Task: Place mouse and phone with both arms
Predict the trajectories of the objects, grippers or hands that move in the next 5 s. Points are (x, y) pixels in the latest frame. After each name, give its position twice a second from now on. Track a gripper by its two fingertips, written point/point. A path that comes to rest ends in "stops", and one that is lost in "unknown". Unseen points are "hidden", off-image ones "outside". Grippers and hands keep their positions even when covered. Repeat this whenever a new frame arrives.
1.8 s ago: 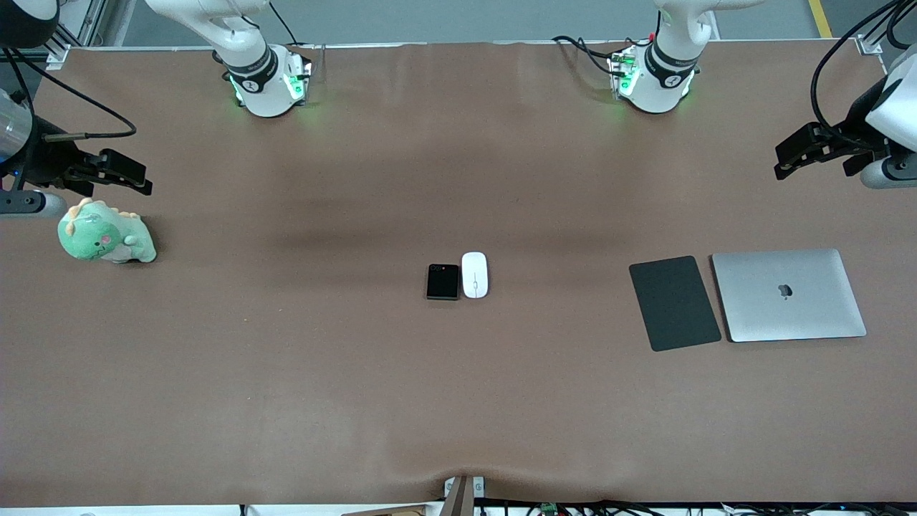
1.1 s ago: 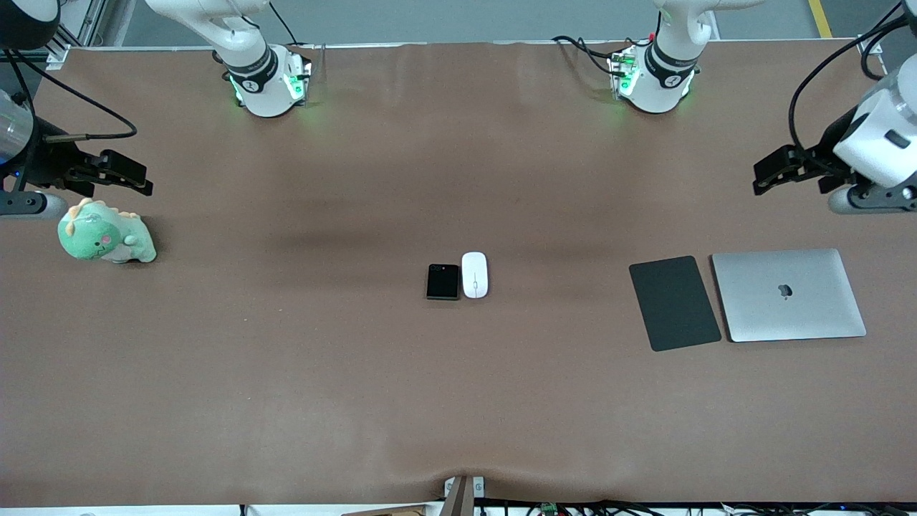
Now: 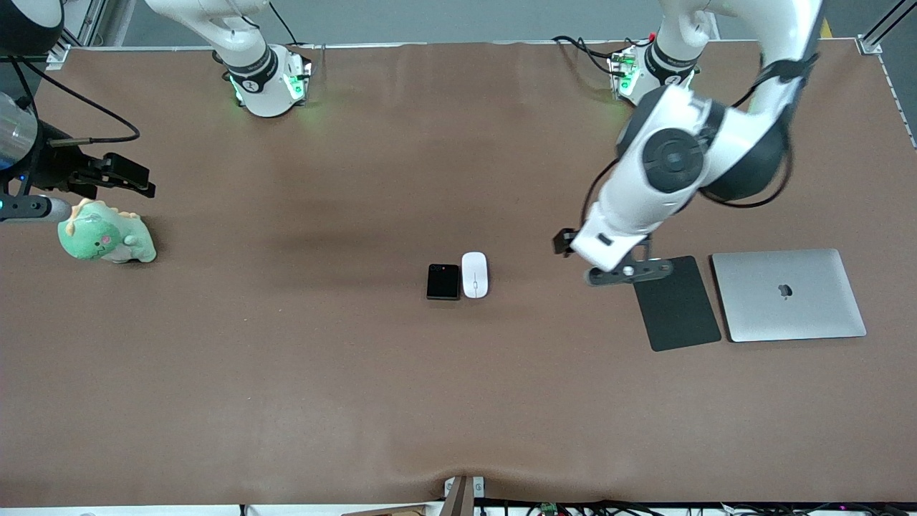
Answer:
robot's left gripper: (568, 253)/(614, 247) (496, 266)/(537, 260) (475, 280)/(513, 275) (463, 282)/(499, 278) (462, 283)/(496, 279) (458, 282)/(492, 279) (460, 282)/(490, 279) (461, 282)/(489, 280) (461, 281)/(488, 279) (462, 280)/(485, 278) (471, 292)/(495, 289)
robot's right gripper: (98, 194)/(152, 192) (99, 194)/(152, 193) (99, 195)/(153, 193) (101, 196)/(154, 194) (132, 225)/(184, 221) (225, 269)/(273, 268) (286, 282)/(330, 285) (296, 291)/(339, 294) (321, 294)/(363, 295) stops

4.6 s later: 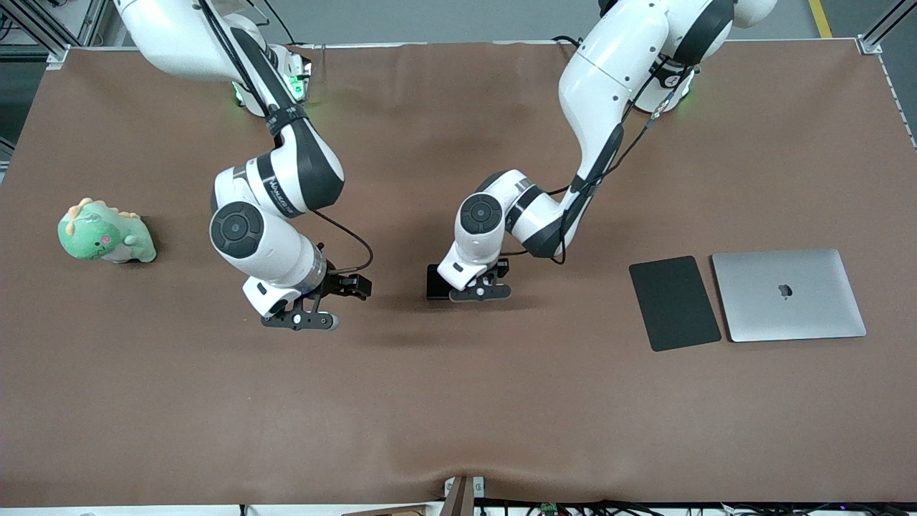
white computer mouse: hidden hidden hidden hidden (658, 300) (668, 302) (673, 304) stops
small black phone: (443, 281) (443, 281) (443, 281) (443, 281) (443, 281) (443, 281) (443, 281) (441, 283) (403, 293) (288, 307) (195, 308)
robot's left gripper: (462, 281)/(486, 279) (477, 295)/(501, 292) (533, 307)/(561, 305) (611, 308)/(639, 308) (651, 308)/(678, 305) (660, 308)/(685, 304) (662, 309)/(686, 305) (666, 310)/(690, 307) (665, 310)/(689, 307) (661, 311)/(691, 307) (662, 318)/(700, 314)
robot's right gripper: (321, 294)/(363, 295) (324, 293)/(366, 294) (365, 291)/(405, 292) (402, 291)/(439, 291) (413, 290)/(451, 290) (420, 289)/(456, 291) (425, 286)/(462, 289) (428, 288)/(459, 292) (395, 298)/(427, 304) (256, 318)/(291, 329) (158, 327)/(193, 329)

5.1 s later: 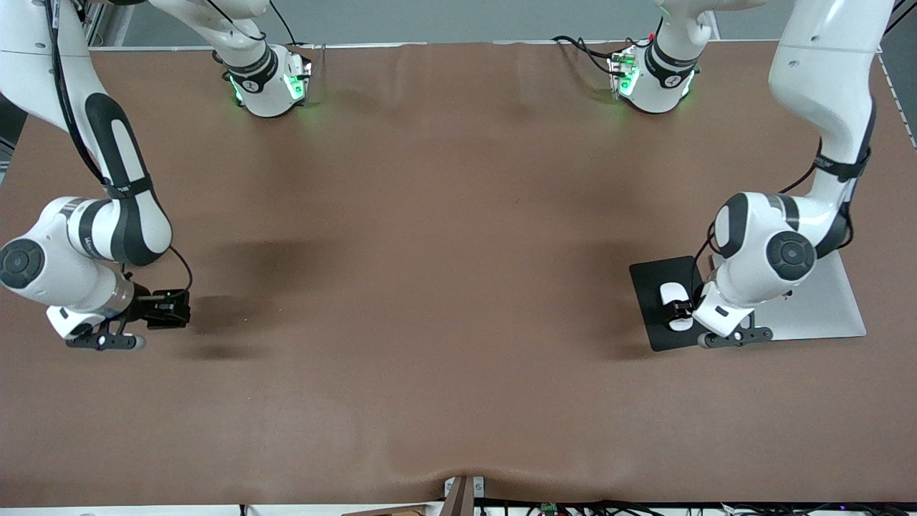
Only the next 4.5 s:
small black phone: (169, 308) (176, 293) (183, 279) (189, 267) stops
robot's left gripper: (668, 320)/(707, 315) (711, 310)/(758, 304) (757, 252)/(815, 246) (776, 208)/(838, 202) (769, 171)/(830, 166) (769, 165)/(830, 160) (767, 165)/(827, 161) (760, 164)/(821, 160) stops
robot's right gripper: (151, 316)/(185, 317) (165, 279)/(195, 281) (166, 272)/(196, 273) (165, 275)/(201, 275) (150, 277)/(191, 276) (132, 245)/(179, 245) (90, 214)/(142, 215) (71, 179)/(126, 179) stops

